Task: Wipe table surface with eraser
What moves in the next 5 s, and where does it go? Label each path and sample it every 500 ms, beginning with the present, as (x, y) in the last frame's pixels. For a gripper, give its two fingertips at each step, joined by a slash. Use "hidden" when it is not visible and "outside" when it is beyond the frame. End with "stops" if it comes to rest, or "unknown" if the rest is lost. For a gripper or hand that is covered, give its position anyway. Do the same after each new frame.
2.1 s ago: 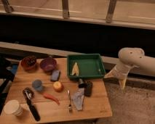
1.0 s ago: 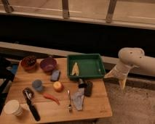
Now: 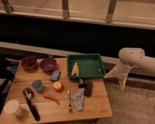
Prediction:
robot's right gripper: (107, 78)/(123, 89) (96, 78)/(113, 87) (84, 85)/(101, 90) (80, 87)/(98, 90) (83, 84)/(100, 88) (87, 84)/(103, 88) (89, 84)/(105, 89) (89, 83)/(105, 88) (85, 84)/(101, 88) (87, 86)/(99, 90) (91, 88)/(94, 89)

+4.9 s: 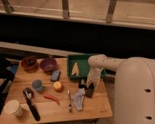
black eraser: (90, 90) (94, 91) (98, 88) (94, 89) (96, 95) (96, 90) (91, 92) (89, 100) (93, 94) (92, 91) (90, 95)
small dark metal cup: (82, 84) (84, 84) (85, 84) (87, 85) (87, 85) (87, 84) (83, 84) (80, 83) (81, 83) (83, 84) (83, 84)
robot's right gripper: (90, 87)/(95, 89) (96, 88)/(96, 88) (100, 86)/(101, 87) (96, 86)/(97, 87) (99, 93)/(100, 94) (99, 88)/(100, 88) (93, 89)/(94, 89) (90, 97)/(91, 97) (95, 93)/(96, 93) (95, 87)/(96, 87) (91, 93)/(92, 93)

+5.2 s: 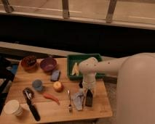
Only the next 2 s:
black eraser: (89, 98) (91, 94) (92, 90) (89, 96) (90, 98)
robot's right gripper: (90, 95)/(91, 95) (96, 92)/(97, 93) (95, 87)/(96, 87) (90, 93)/(91, 93) (92, 97)/(93, 97)

